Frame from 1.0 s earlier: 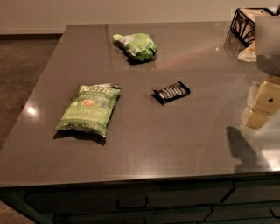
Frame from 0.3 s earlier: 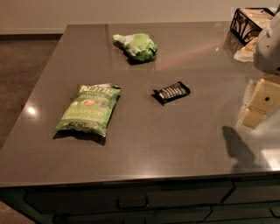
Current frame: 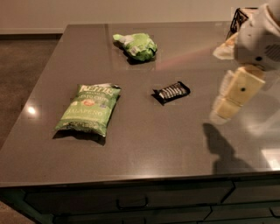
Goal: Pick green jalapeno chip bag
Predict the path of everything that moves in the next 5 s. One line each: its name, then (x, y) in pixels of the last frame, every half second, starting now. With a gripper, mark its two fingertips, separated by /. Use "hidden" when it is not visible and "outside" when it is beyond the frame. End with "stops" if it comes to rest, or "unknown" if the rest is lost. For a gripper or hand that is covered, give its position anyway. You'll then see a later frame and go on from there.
green jalapeno chip bag: (89, 109) (89, 109) (89, 109) (89, 109) (89, 109) (89, 109) (89, 109) (90, 109) (91, 109) (99, 95) (106, 73)
robot gripper: (216, 121)/(215, 53) (170, 120)/(179, 54) (125, 125)/(143, 60) (102, 134)/(122, 67) (80, 144)/(102, 74) (64, 149)/(87, 79) (68, 144)/(88, 83) (76, 136)/(90, 90) (84, 127)/(92, 101) (94, 109)/(98, 96) (101, 88)/(105, 80)

